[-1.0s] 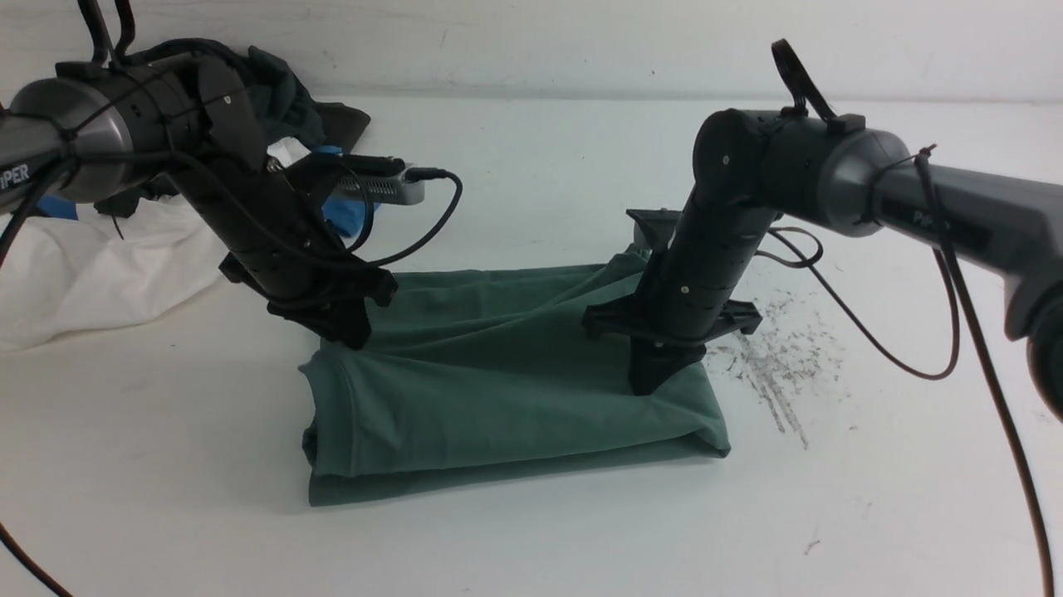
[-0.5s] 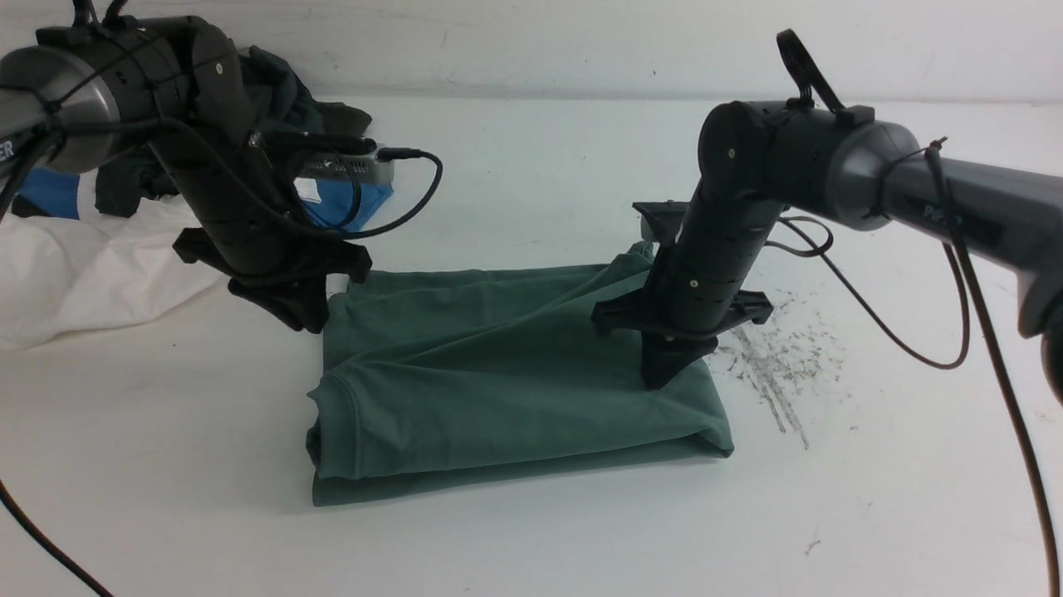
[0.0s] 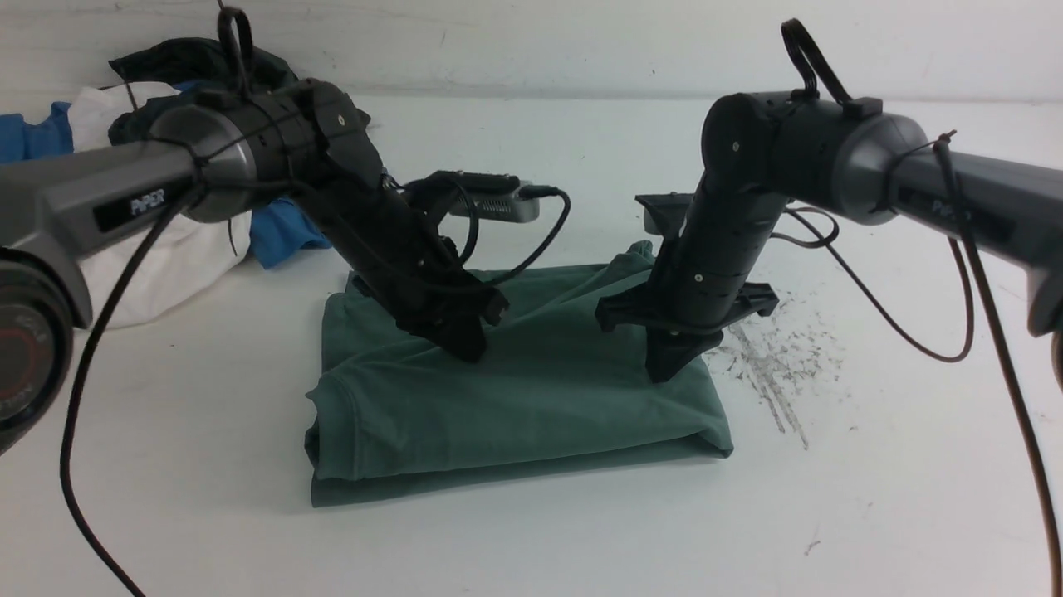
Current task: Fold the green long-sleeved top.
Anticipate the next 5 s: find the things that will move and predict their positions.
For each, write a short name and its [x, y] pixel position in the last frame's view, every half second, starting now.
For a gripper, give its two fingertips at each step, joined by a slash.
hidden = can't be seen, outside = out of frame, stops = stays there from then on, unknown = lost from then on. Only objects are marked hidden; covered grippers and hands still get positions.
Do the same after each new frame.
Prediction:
green long-sleeved top: [513, 381] [513, 381] [515, 382] [524, 388] [533, 393] [539, 394] stops
robot's left gripper: [478, 355]/[478, 355] [454, 335]/[454, 335] [398, 441]/[398, 441] [381, 443]/[381, 443] [200, 324]/[200, 324] [42, 420]/[42, 420] outside [8, 493]/[8, 493] [6, 481]/[6, 481] outside outside
robot's right gripper: [654, 370]/[654, 370] [656, 362]/[656, 362] [691, 391]/[691, 391] [718, 453]/[718, 453] [790, 485]/[790, 485] [891, 301]/[891, 301] outside outside outside outside outside

